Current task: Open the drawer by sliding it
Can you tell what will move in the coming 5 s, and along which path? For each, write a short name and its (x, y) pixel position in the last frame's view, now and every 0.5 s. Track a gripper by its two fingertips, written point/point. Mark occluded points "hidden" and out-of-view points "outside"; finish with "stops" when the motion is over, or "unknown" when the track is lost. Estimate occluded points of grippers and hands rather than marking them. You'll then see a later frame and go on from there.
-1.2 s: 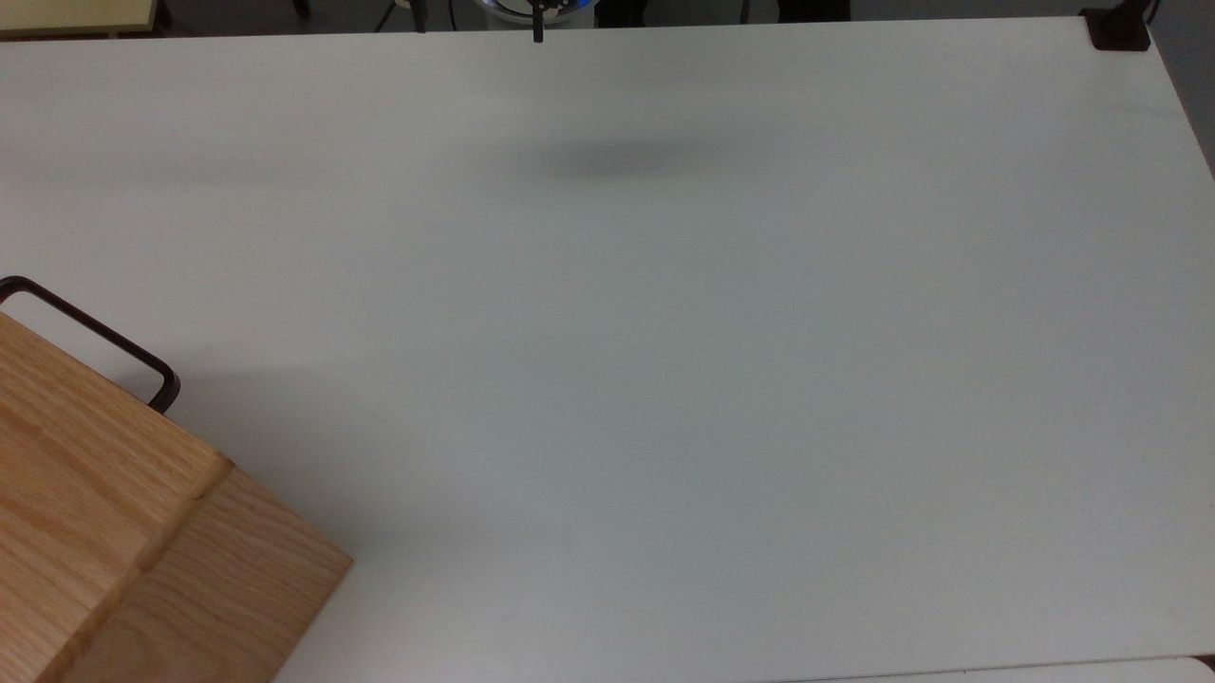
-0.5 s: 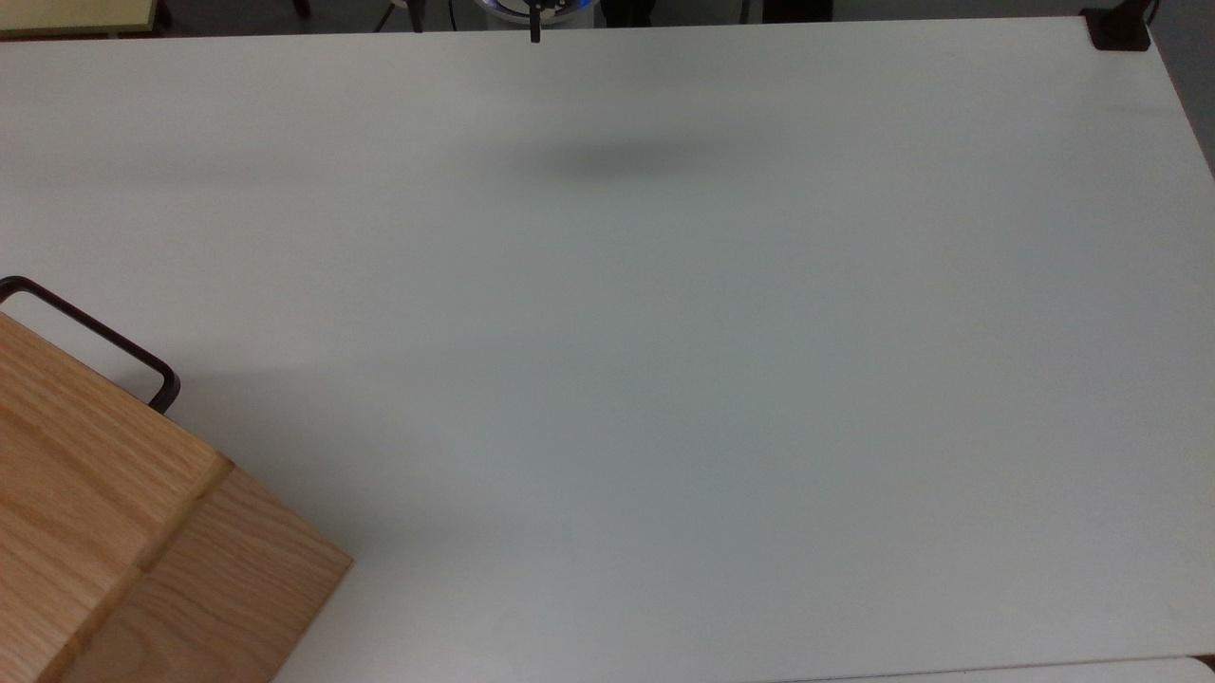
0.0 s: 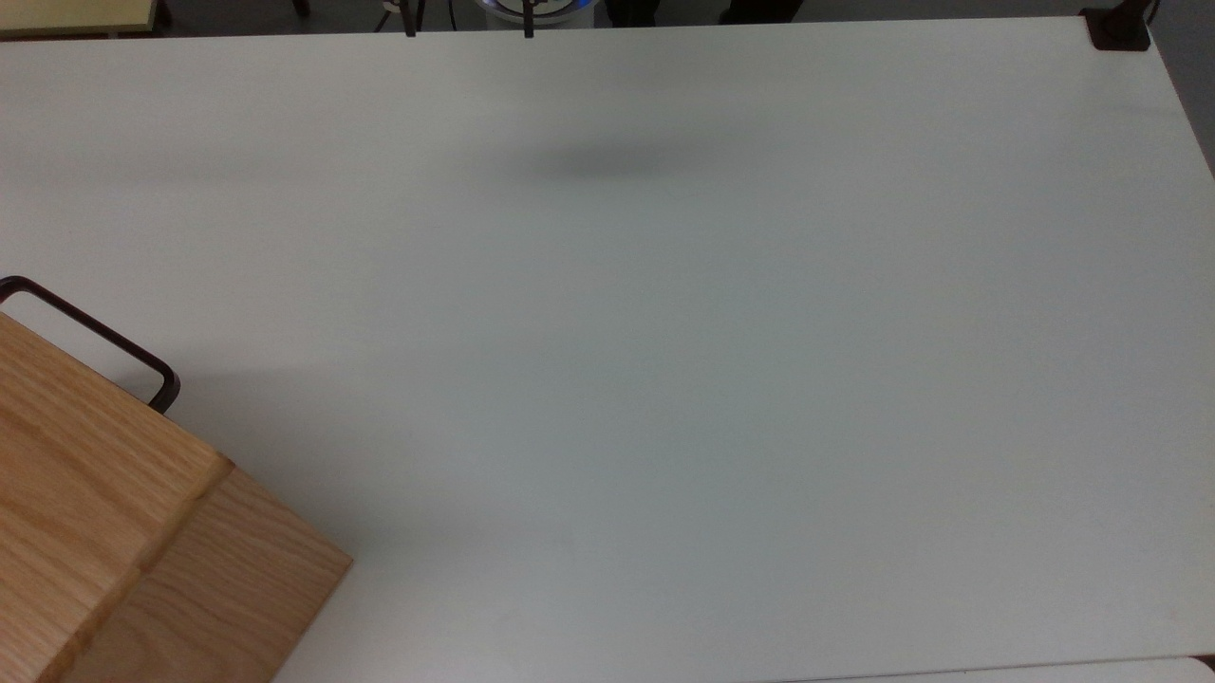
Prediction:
wooden drawer with black handle: (23, 484) (23, 484) (23, 484) (23, 484) (23, 484) (24, 483) (33, 473) (92, 403) (156, 326) (171, 309) (171, 309)
gripper: (419, 37)/(526, 38) (338, 62)/(449, 47) (205, 189)/(313, 162) (139, 311)/(229, 281) (91, 356)/(174, 334) (68, 347)/(152, 329) (94, 346)/(113, 342) (147, 290)/(165, 287) (269, 153)/(274, 151) (340, 119)/(347, 116) (414, 86)/(488, 63)

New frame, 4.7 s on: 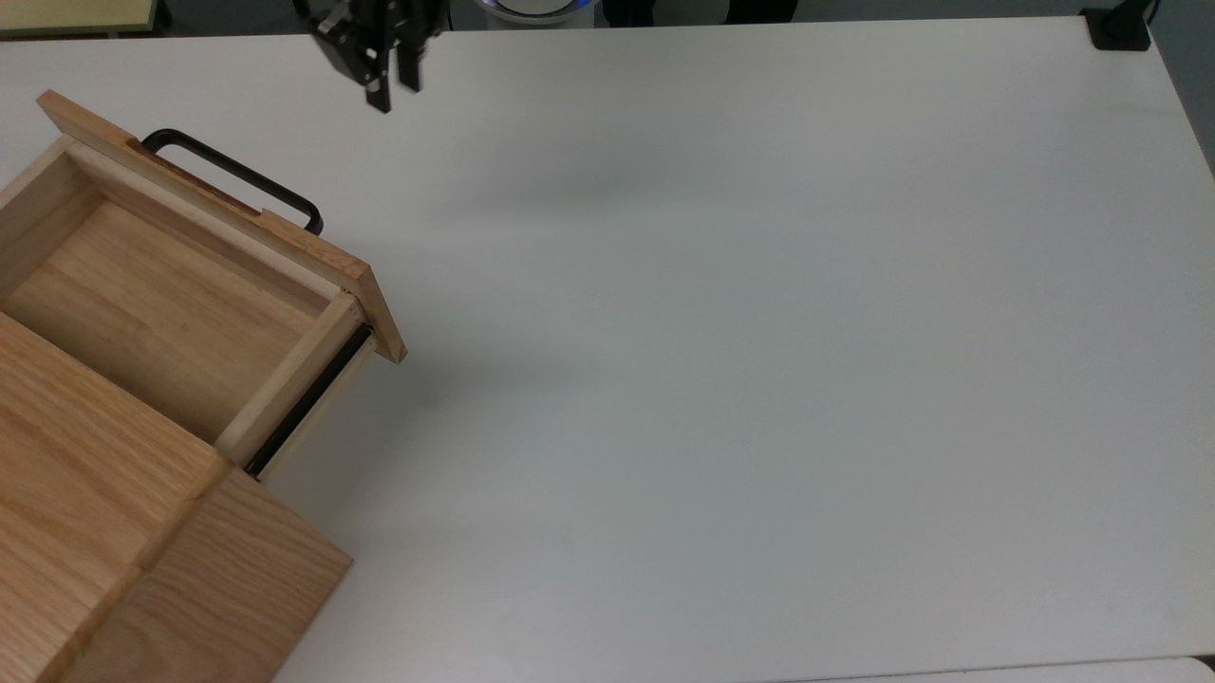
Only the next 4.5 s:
gripper: (386, 113)/(413, 96) (405, 81)/(502, 53) (405, 81)/(502, 53) (405, 81)/(502, 53) (408, 78)/(510, 60) (408, 78)/(510, 60) (408, 78)/(510, 60) (408, 69)/(513, 64) (410, 58)/(516, 52) (405, 62)/(511, 67)

